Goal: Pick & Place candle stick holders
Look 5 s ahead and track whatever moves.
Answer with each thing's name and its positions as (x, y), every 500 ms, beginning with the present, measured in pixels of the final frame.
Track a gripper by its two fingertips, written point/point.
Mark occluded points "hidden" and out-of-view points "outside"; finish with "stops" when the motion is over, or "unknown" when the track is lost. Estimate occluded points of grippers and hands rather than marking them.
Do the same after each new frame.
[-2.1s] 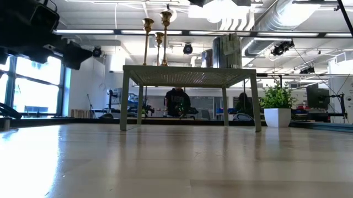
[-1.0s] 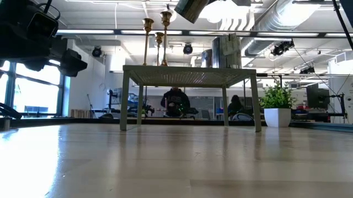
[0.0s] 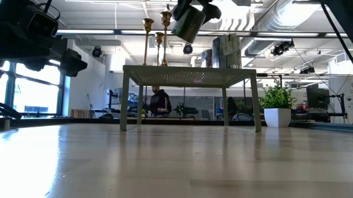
shiny steel cup: (189, 25) (187, 34) (185, 42) (184, 47) (185, 50) (185, 55) (184, 58) stops
robot's right gripper: (178, 19)/(193, 29) (175, 30)/(190, 39) (175, 38)/(190, 46) (174, 43)/(189, 52) (175, 45)/(191, 54) (176, 55)/(192, 62) (174, 57)/(191, 64) (173, 56)/(191, 63) (174, 50)/(191, 58) (174, 36)/(190, 44) outside

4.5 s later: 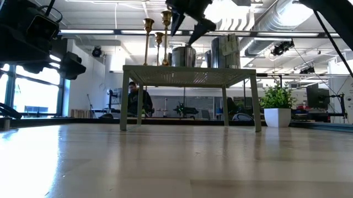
robot's left gripper: (81, 75)/(42, 63) (81, 75)/(44, 60) (87, 71)/(57, 53) (93, 68)/(69, 51) (95, 68)/(73, 51) (98, 70)/(81, 55) stops
robot's right gripper: (174, 36)/(190, 44) outside outside outside (289, 4)/(289, 4) (278, 11)/(278, 11) (266, 28)/(266, 28) (270, 44)/(270, 44) (276, 34)/(276, 34) (281, 38)/(281, 38) (279, 43)/(279, 43)

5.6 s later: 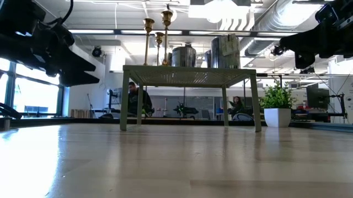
robot's left gripper: (98, 81)/(94, 71) (97, 75)/(87, 63) (94, 59)/(78, 47) (93, 54)/(75, 42) (93, 53)/(74, 40) (94, 54)/(76, 38) (96, 59)/(85, 45) (94, 57)/(79, 45) (95, 55)/(78, 45) (95, 56)/(81, 46) (90, 54)/(88, 52)

